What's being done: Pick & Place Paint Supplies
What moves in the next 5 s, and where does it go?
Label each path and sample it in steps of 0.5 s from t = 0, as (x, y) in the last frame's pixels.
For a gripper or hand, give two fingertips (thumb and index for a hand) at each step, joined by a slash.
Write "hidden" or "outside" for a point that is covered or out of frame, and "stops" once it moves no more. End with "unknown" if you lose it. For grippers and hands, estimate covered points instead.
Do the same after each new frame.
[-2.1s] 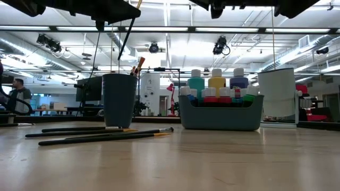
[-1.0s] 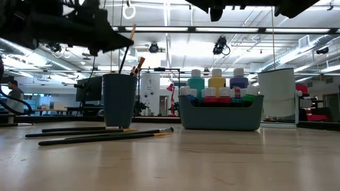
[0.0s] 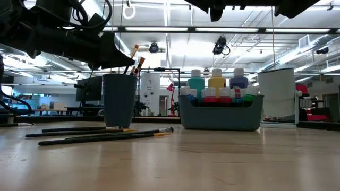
black paintbrush with orange bristles: (124, 75) (123, 93) (123, 97) stops
passer-by's hand: outside outside outside outside outside (81, 86)/(75, 91) (76, 102)/(72, 106) outside outside outside (339, 118)/(337, 122)
robot's left gripper: (132, 63)/(134, 62) (132, 62)/(135, 61) (129, 42)/(132, 39) (119, 23)/(121, 18) (116, 0)/outside outside outside outside outside outside (116, 0)/outside

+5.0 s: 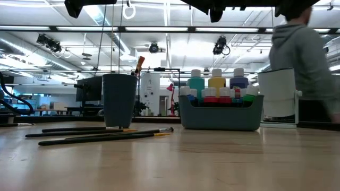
passer-by's hand: (339, 118)/(337, 122) outside (329, 120)/(334, 124) outside outside outside outside outside outside outside outside
robot's left gripper: (116, 0)/outside (118, 5)/outside (118, 5)/outside (102, 27)/(99, 15) (75, 73)/(74, 66) (73, 88)/(75, 85) (38, 105)/(43, 108) (33, 113)/(38, 119) (27, 122)/(34, 127) (23, 124)/(33, 128) (27, 126)/(32, 127)

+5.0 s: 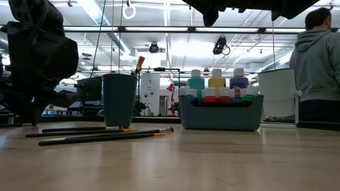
black paintbrush with silver ferrule: (14, 125) (22, 125) (41, 127) (50, 123) (58, 117) (65, 105) (70, 92) (79, 66) (102, 62) (125, 57) (125, 76)
robot's left gripper: (27, 126)/(32, 127) (49, 125)/(49, 126) (70, 123)/(71, 123) (76, 117)/(76, 117) (86, 106)/(86, 106) (90, 90)/(91, 90) (94, 83)/(94, 83) (104, 42)/(104, 42) (123, 17)/(123, 17) (133, 40)/(133, 40) (135, 59)/(137, 59)

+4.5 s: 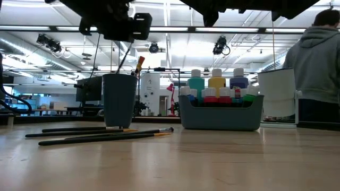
black paintbrush with silver ferrule: (125, 57) (125, 76) (124, 92) (124, 96) stops
robot's left gripper: (133, 40)/(133, 40) (135, 59)/(137, 59) (133, 69)/(137, 69) (133, 47)/(137, 46) (111, 11)/(114, 9) (86, 53)/(88, 50) outside (69, 3)/outside (69, 31)/(62, 25) (77, 36)/(72, 31) (78, 36)/(72, 32)
robot's right gripper: outside outside outside outside outside outside outside outside outside outside (150, 19)/(143, 38)

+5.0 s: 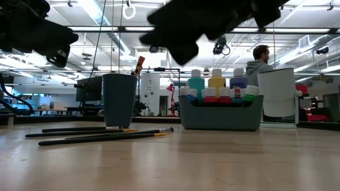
black paintbrush with pointed orange tip: (104, 139) (116, 132) (133, 129) (144, 130) (149, 85) (143, 16) (140, 34) (136, 51) (132, 68) (128, 80) (124, 92)
robot's left gripper: (78, 36)/(72, 32) (78, 37)/(72, 32) (77, 37)/(72, 32) (77, 38)/(72, 33) (77, 37)/(72, 32) (92, 31)/(90, 27) (91, 25)/(88, 20) (91, 25)/(88, 20) (90, 27)/(87, 22) (88, 24)/(85, 18) (88, 24)/(85, 18)
robot's right gripper: (150, 19)/(143, 38) (158, 102)/(154, 104) (162, 138)/(160, 136) (169, 143)/(168, 142) (169, 91)/(169, 91) (159, 20)/(159, 20) (150, 38)/(150, 38) (143, 57)/(142, 56) (136, 55)/(132, 50) (136, 48)/(131, 40) (149, 37)/(147, 29)

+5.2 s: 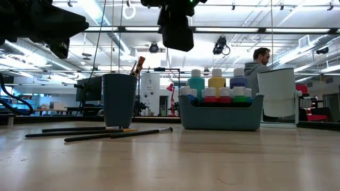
robot's left gripper: (88, 24)/(85, 18) (88, 24)/(85, 19) (88, 26)/(85, 20) (88, 26)/(85, 21) (88, 26)/(85, 21) (89, 27)/(86, 21) (89, 28)/(86, 23) stops
robot's right gripper: (160, 32)/(159, 24) (168, 32)/(169, 26) (179, 46)/(178, 43) (170, 51)/(165, 51) (175, 77)/(171, 75) (170, 92)/(166, 91) (162, 114)/(158, 111) (156, 109)/(153, 106) (159, 112)/(156, 109) (161, 112)/(157, 111) (163, 114)/(159, 112)

